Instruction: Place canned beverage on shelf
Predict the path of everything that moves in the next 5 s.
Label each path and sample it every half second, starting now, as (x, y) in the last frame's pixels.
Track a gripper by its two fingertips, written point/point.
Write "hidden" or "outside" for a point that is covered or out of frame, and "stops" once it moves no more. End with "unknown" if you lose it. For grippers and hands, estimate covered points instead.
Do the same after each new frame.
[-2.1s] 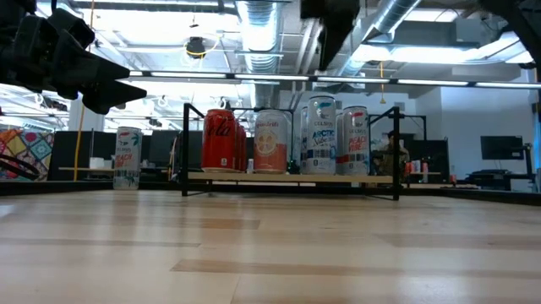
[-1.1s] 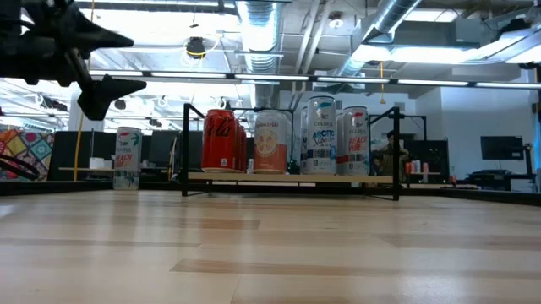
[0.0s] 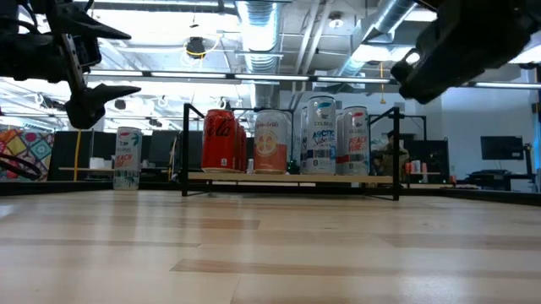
white Celsius Peach Vibe can: (128, 159) (128, 159) (128, 159) (128, 159) (128, 159) (128, 159) (128, 159) (128, 159) (126, 159) (126, 158) (145, 143)
robot's left gripper: (140, 84)/(130, 37) (139, 42)/(150, 21) (140, 87)/(163, 90) (139, 109)/(163, 110) (139, 114)/(158, 122) (124, 129)/(144, 136) (126, 131)/(144, 137) (122, 131)/(138, 136) (120, 135)/(135, 142) (122, 136)/(133, 141) (127, 127)/(137, 129)
robot's right gripper: (407, 107)/(407, 107) (337, 86)/(337, 86) (313, 102)/(313, 102) (314, 114)/(314, 114) (320, 117)/(320, 117) (337, 134)/(337, 134) (337, 135)/(337, 135) (337, 134)/(337, 134) (334, 130)/(334, 130) stops

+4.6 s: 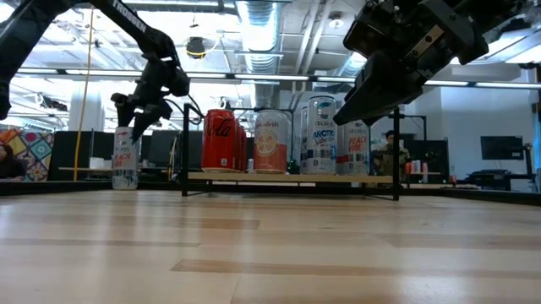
white Celsius Peach Vibe can: (126, 158) (150, 139) (166, 109) (168, 74) (206, 45) (286, 59) (330, 110) (335, 145) (336, 145) stops
robot's left gripper: (123, 136)/(133, 141) (132, 124)/(142, 126) (159, 93)/(168, 92) (156, 58)/(164, 57) (180, 28)/(186, 14) (261, 37)/(266, 19) (311, 77)/(318, 65) (320, 110)/(328, 105) (324, 109)/(331, 100) (322, 90)/(328, 79) (261, 36)/(265, 28)
robot's right gripper: (334, 129)/(334, 129) (334, 129)/(334, 129) (378, 113)/(378, 113) (405, 84)/(405, 84) (415, 51)/(415, 51) (427, 42)/(427, 42) (434, 52)/(434, 52) (434, 64)/(434, 64) (429, 68)/(429, 68) (427, 67)/(427, 67) (399, 47)/(399, 47)

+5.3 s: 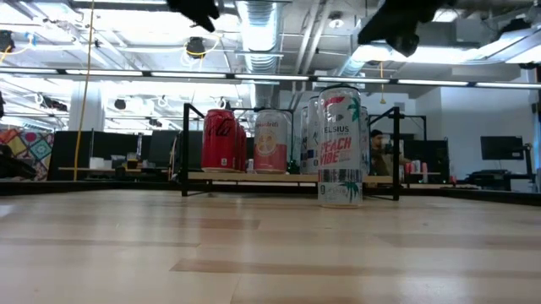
white Celsius Peach Vibe can: (340, 146) (340, 146) (340, 146) (340, 146) (340, 146) (342, 146) (364, 124) (367, 126) (363, 131) stops
robot's left gripper: (220, 30)/(224, 20) (175, 22)/outside (150, 55)/(140, 29) (148, 91)/(143, 68) (147, 101)/(143, 80) stops
robot's right gripper: (362, 47)/(362, 47) (350, 66)/(350, 67) (348, 53)/(352, 75) (331, 82)/(341, 104) (324, 112)/(338, 126) (327, 113)/(338, 124) (358, 95)/(363, 104) (359, 98)/(359, 106) (359, 106)/(360, 112) (354, 116)/(355, 122) (357, 119)/(358, 125)

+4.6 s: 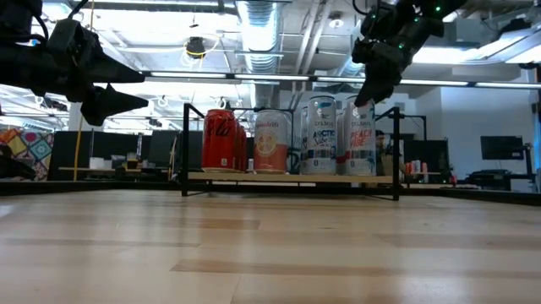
robot's right gripper: (354, 116)/(355, 122) (357, 119)/(358, 125) (360, 114)/(362, 120) (356, 111)/(358, 117) (357, 117)/(359, 123) (359, 118)/(361, 127) (358, 102)/(361, 111) (379, 22)/(374, 46) (396, 30)/(392, 39) (415, 64)/(415, 64) (425, 94)/(425, 94)

